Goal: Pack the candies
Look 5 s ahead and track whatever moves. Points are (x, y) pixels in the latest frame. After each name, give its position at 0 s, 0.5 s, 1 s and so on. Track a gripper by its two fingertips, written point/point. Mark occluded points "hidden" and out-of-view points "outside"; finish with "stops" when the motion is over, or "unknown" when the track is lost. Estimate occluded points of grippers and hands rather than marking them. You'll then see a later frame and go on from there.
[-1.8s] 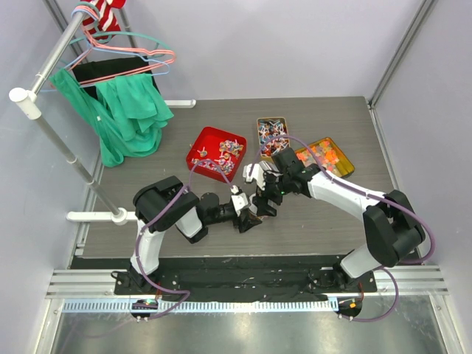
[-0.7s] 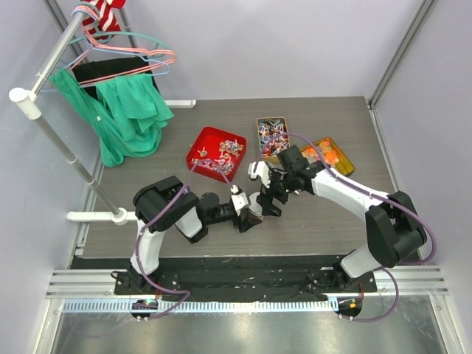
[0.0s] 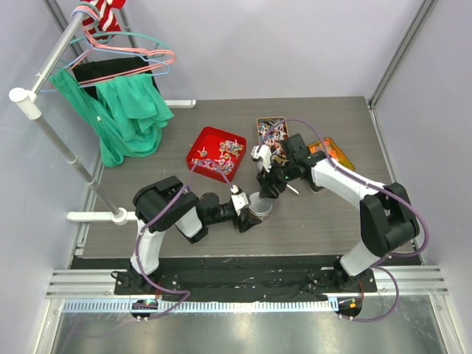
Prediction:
robot's right gripper: (260, 196)/(264, 185) (257, 207)/(261, 190) (260, 205)/(265, 188) (257, 200)/(259, 190) (259, 194)/(260, 190) (266, 196)/(267, 192) (276, 209)/(277, 205) (262, 180)/(264, 175) (254, 189)/(255, 184) (254, 191)/(255, 187) (261, 191)/(262, 189)

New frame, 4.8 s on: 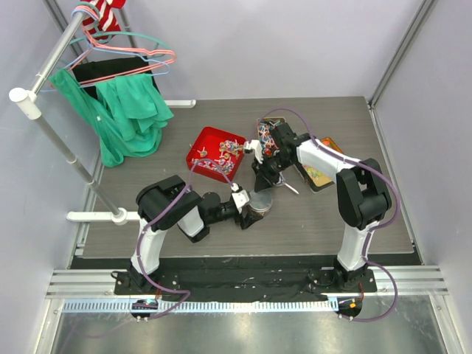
robot's right gripper: (256, 191)/(256, 188) (266, 195)/(267, 192) (273, 210)/(274, 207) (260, 182)/(262, 177) (252, 192)/(253, 188) (249, 193)/(251, 188) (252, 191)/(253, 188) (266, 193)/(266, 191) (270, 198)/(271, 196) (271, 200)/(271, 198) (269, 222)/(269, 220)

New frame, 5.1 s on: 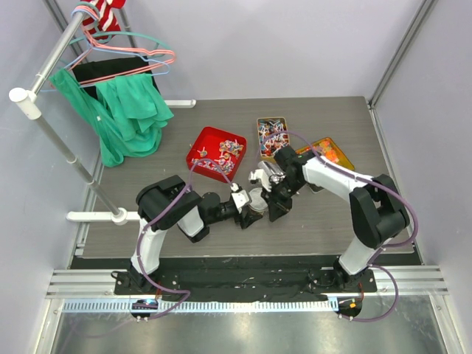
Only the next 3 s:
robot's left gripper: (253, 196)/(261, 214) (252, 198)/(260, 216) (242, 201)/(251, 225) (231, 202)/(239, 228) (227, 188)/(237, 213) (172, 122)/(197, 136) (132, 120)/(161, 125)
robot's right gripper: (271, 220)/(271, 218) (279, 196)/(283, 184) (278, 196)/(286, 176) (278, 193)/(287, 173) (281, 186)/(293, 167) (300, 148)/(326, 134) (337, 115)/(374, 111)

